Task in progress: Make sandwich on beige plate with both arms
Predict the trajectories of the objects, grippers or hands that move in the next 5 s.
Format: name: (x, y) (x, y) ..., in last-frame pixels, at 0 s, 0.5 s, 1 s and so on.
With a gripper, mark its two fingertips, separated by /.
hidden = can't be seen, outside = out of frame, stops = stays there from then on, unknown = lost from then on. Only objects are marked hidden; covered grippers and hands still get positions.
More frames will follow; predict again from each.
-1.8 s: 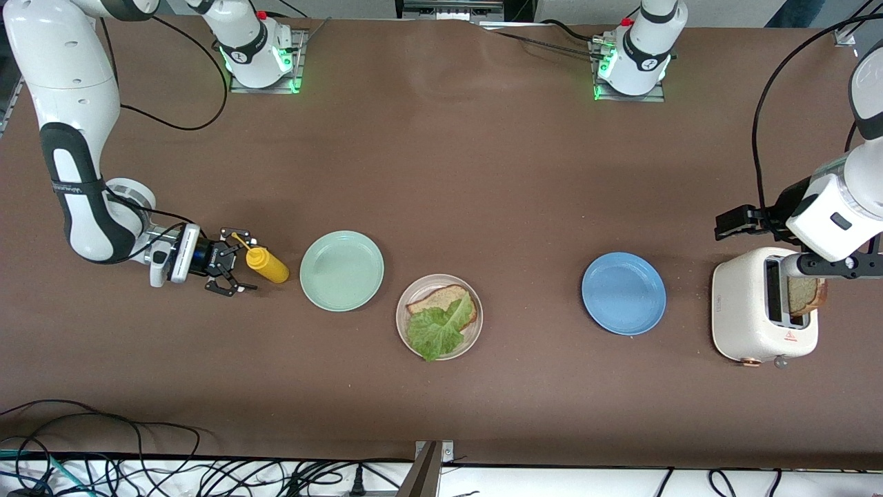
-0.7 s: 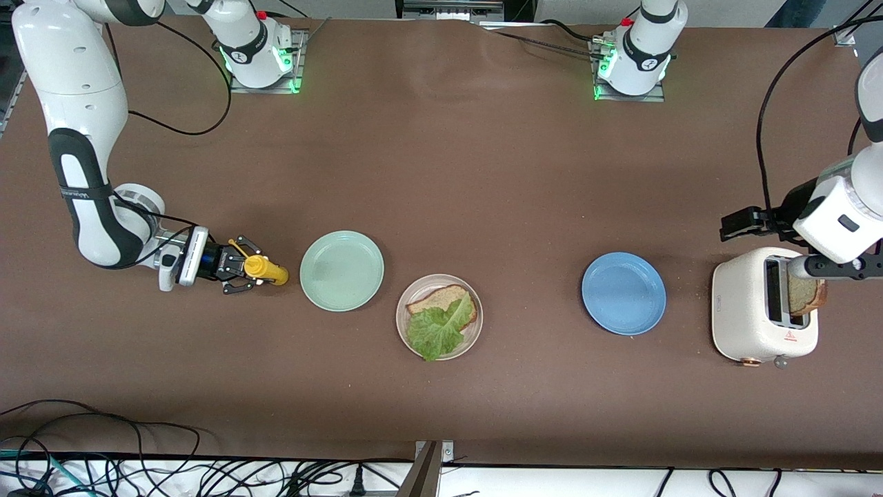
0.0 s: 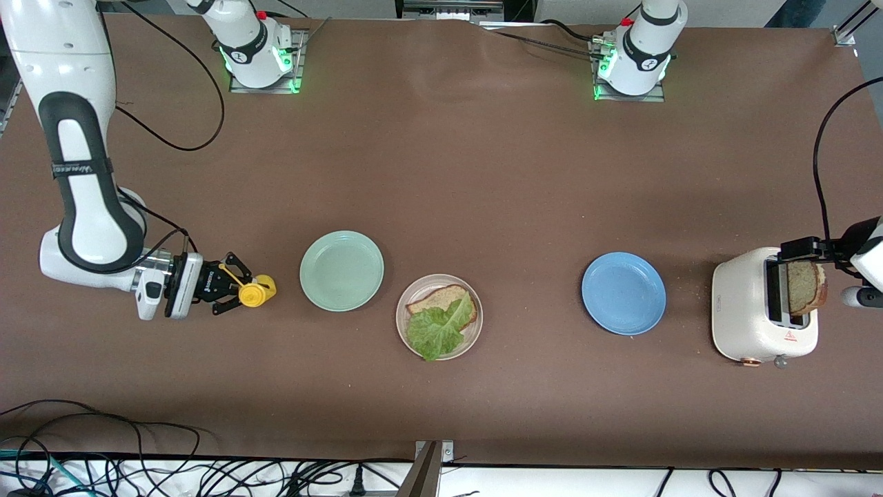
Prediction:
yellow mustard bottle: (255, 291) (268, 299) (302, 296) (324, 297) (335, 303) (346, 309) (348, 304) (345, 295) (327, 296) (291, 294) (256, 291)
slice of toasted bread: (803, 289) (803, 289) (803, 289) (803, 288) (802, 288) (802, 287) (806, 288) (821, 289) (797, 282) (684, 269) (571, 257)
robot's left gripper: (781, 258)/(834, 263) (780, 272)/(830, 280) (798, 276)/(847, 285) (795, 277)/(841, 285) (792, 279)/(824, 285) (805, 282)/(810, 283) (815, 284)/(819, 285) (843, 283)/(847, 284) (846, 266)/(851, 267) (731, 253)/(735, 252) (581, 245)/(585, 244)
robot's right gripper: (266, 292)/(268, 288) (272, 297)/(273, 293) (287, 294)/(289, 290) (308, 297)/(310, 293) (330, 312)/(331, 308) (338, 319)/(337, 315) (338, 314)/(338, 310) (334, 296)/(336, 292) (304, 291)/(308, 288) (289, 291)/(292, 287) (264, 293)/(266, 289)

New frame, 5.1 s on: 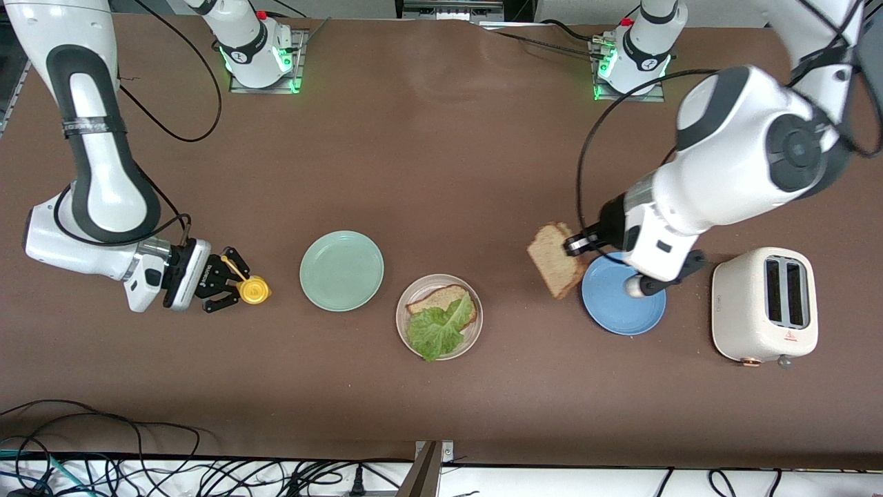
yellow mustard bottle: (254, 290) (260, 280) (265, 273) stops
slice of toasted bread: (556, 260) (476, 294) (435, 316) (437, 323) (436, 326) (434, 326) (436, 324) (439, 322) (442, 322) (446, 320) (449, 319)
robot's left gripper: (561, 249)/(564, 248) (459, 283)/(462, 281) (443, 312)/(445, 310) (447, 312)/(449, 310) (442, 315)/(444, 313) (438, 317)/(440, 315) (439, 319)/(443, 315) (434, 324)/(451, 307) (445, 329)/(466, 306) (451, 324)/(473, 300) (458, 318)/(481, 295)
robot's right gripper: (261, 292)/(263, 288) (265, 282)/(266, 278) (278, 277)/(279, 273) (266, 287)/(271, 260) (226, 287)/(234, 251) (178, 273)/(191, 234) (130, 244)/(155, 211) (86, 201)/(128, 182) (82, 169)/(134, 168) (59, 170)/(112, 173) (67, 178)/(119, 181)

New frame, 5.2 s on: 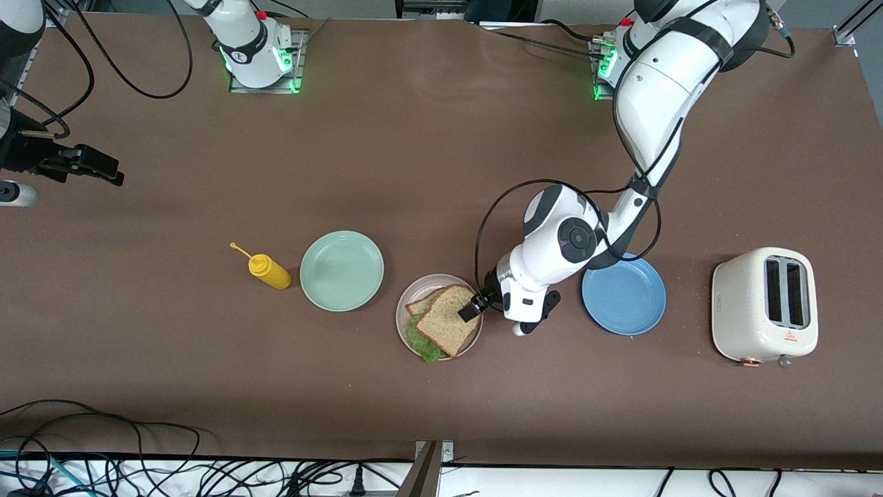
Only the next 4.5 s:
robot's left gripper: (460, 314)/(485, 291) (487, 290)/(520, 269) (587, 265)/(630, 251) (691, 252)/(742, 246) (725, 252)/(781, 253) (724, 251)/(779, 253) (716, 248)/(769, 252) (718, 244)/(774, 246) (720, 232)/(777, 234) (724, 228)/(781, 229)

